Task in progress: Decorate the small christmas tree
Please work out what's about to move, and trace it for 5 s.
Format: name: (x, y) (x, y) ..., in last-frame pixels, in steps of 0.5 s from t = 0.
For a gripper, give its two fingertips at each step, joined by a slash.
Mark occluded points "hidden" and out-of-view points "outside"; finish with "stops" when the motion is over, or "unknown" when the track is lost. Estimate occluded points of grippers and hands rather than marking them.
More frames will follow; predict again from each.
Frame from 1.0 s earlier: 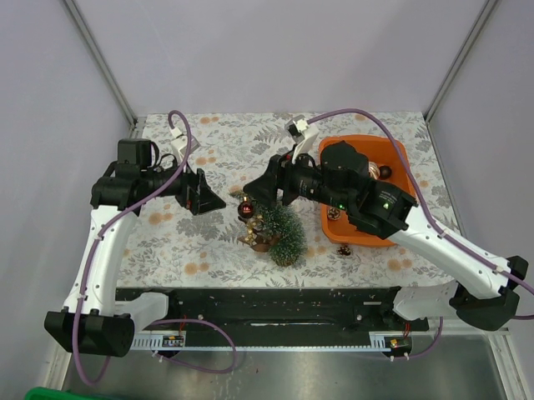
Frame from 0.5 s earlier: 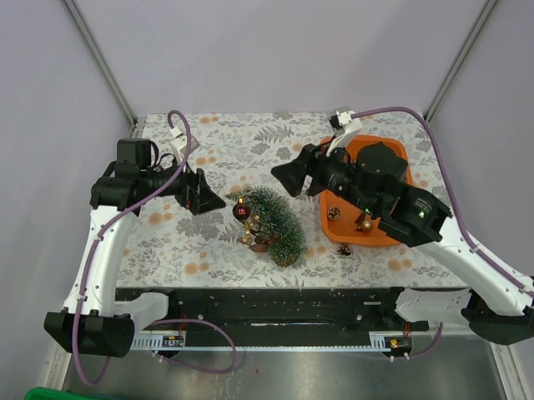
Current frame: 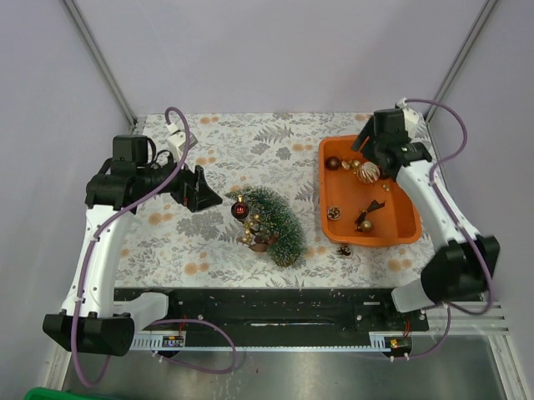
brown ribbon bow: (368, 213) (368, 213) (368, 213) (362, 197) (351, 170) (331, 152) (293, 168) (278, 184) (280, 193) (290, 210) (294, 216)
robot's right gripper: (358, 146)/(378, 158) (368, 195)/(384, 206) (369, 203)/(381, 211) (378, 204)/(378, 204) (382, 154)/(382, 154) (335, 131)/(335, 131) (288, 151)/(288, 151) (271, 167)/(271, 167) (270, 174)/(274, 175) (271, 179)/(280, 180) (270, 170)/(284, 171)

